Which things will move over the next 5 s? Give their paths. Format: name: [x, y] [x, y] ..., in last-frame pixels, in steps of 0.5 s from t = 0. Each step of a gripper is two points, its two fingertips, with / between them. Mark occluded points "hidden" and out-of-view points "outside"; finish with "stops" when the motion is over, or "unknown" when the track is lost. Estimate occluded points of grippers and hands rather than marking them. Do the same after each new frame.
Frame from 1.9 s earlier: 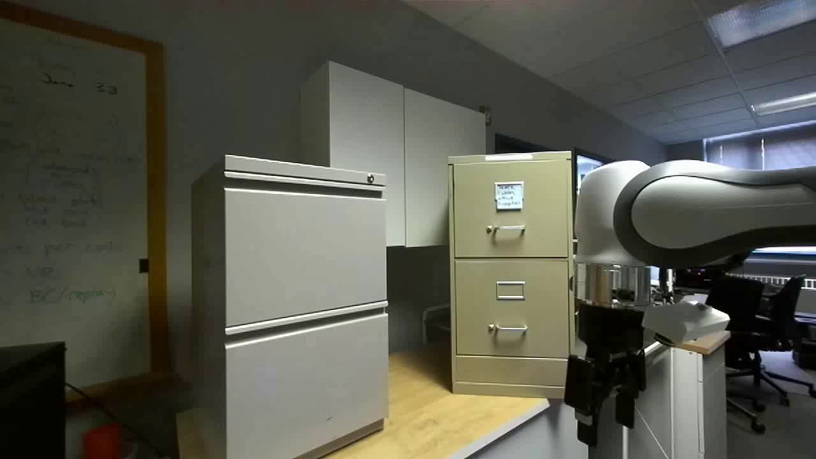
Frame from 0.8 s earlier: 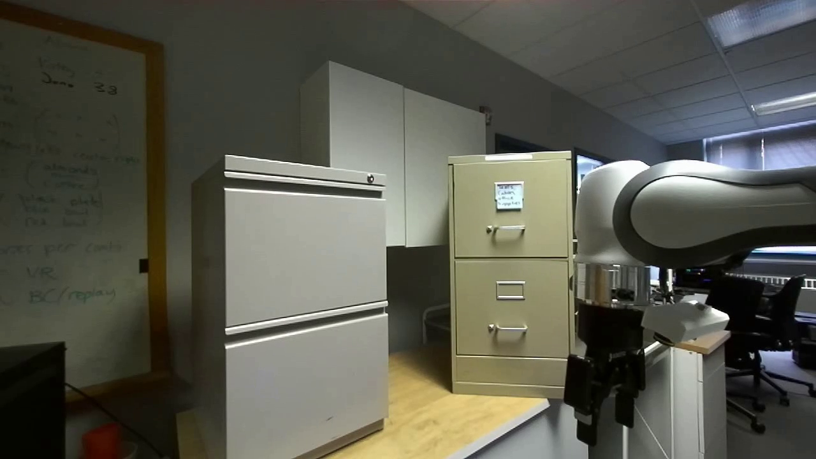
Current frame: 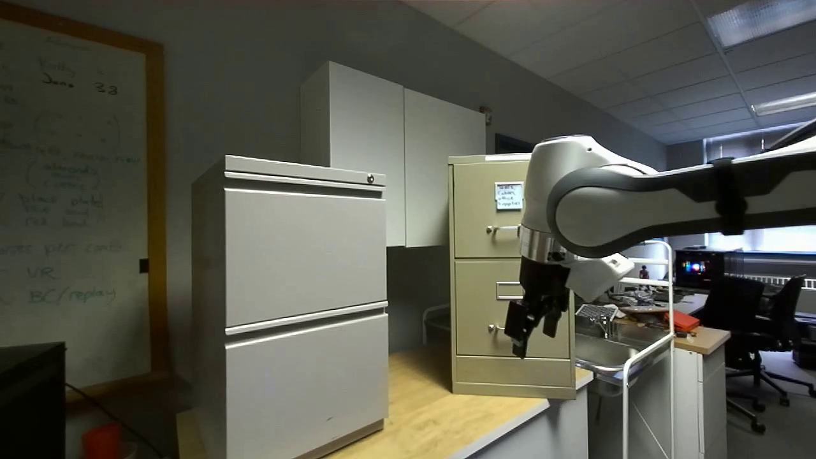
gripper: [550, 335]/[522, 354] [514, 301]/[494, 318] [516, 283]/[501, 301] [499, 289]/[486, 304] [501, 301]/[489, 316] [514, 314]/[501, 328] [507, 314]/[493, 326] [497, 313]/[482, 324] stops

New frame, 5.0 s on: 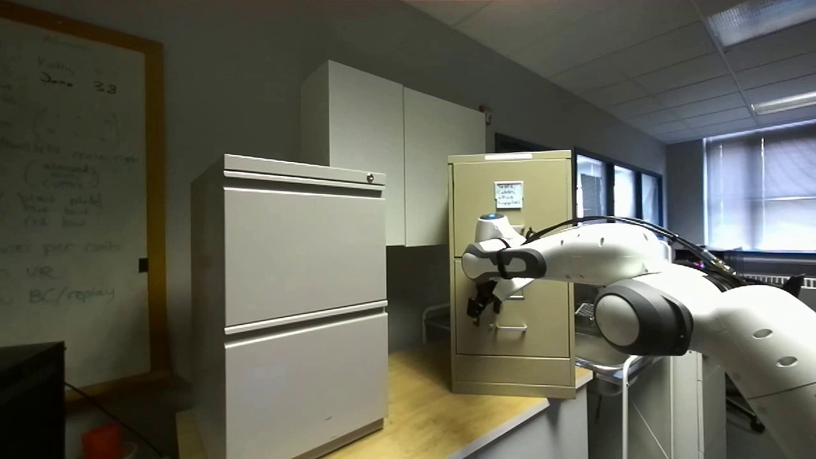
gripper: [496, 313]/[478, 325] [497, 313]/[479, 325] [502, 313]/[483, 325] [511, 313]/[492, 324] [508, 314]/[489, 325] [504, 330]/[485, 341] [504, 329]/[488, 338] [504, 329]/[498, 333] stops

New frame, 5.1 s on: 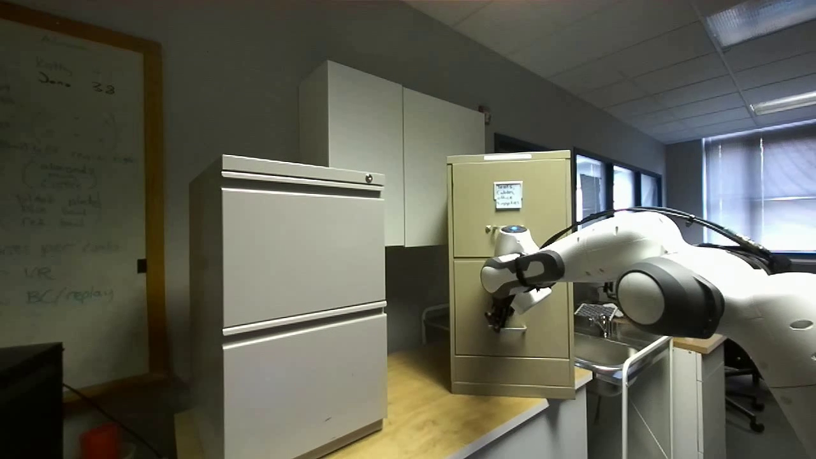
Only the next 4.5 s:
beige filing cabinet drawer: [513, 309] [514, 313] [517, 318] [521, 325] [525, 333] [530, 340] [534, 346] stops
gripper: [502, 328]/[497, 331] [503, 332]/[499, 335] [506, 340]/[502, 343] [509, 347]/[504, 351] [512, 358]/[507, 361] [516, 368]/[510, 373] [518, 374]/[504, 385] [520, 377]/[498, 397] [520, 376]/[496, 400] [508, 356]/[486, 381]

